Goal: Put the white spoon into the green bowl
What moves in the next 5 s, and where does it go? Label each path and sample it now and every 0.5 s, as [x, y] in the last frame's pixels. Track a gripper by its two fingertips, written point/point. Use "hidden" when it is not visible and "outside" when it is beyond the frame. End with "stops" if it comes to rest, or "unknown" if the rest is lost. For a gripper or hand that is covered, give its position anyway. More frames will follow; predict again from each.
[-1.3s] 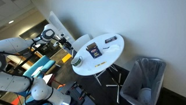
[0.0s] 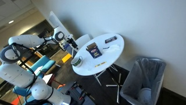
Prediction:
white plastic spoon: [85, 52] [85, 52] [85, 52] [85, 52] [85, 52] [85, 52] [85, 52] [85, 52] [84, 52] [79, 51] [73, 49]
gripper: [78, 49]/[77, 46] [80, 50]/[80, 47] [81, 52]/[81, 48] [83, 51]/[83, 47] [83, 51]/[84, 47] [83, 52]/[84, 48] [84, 52]/[85, 48] [84, 51]/[85, 50] [84, 50]/[85, 50] [80, 47]/[80, 46] [73, 49]/[73, 48]

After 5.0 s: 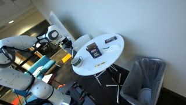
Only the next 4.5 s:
white plastic spoon: [73, 49] [73, 52] [73, 55] [72, 58] [74, 60] stops
gripper: [73, 49]/[73, 48] [69, 53]/[69, 53] [70, 57]/[70, 56] [70, 58]/[70, 57] [71, 59]/[71, 58] [72, 60]/[73, 60] [72, 62]/[74, 59] [70, 61]/[73, 55] [69, 58]/[71, 52] [67, 55]/[70, 49]

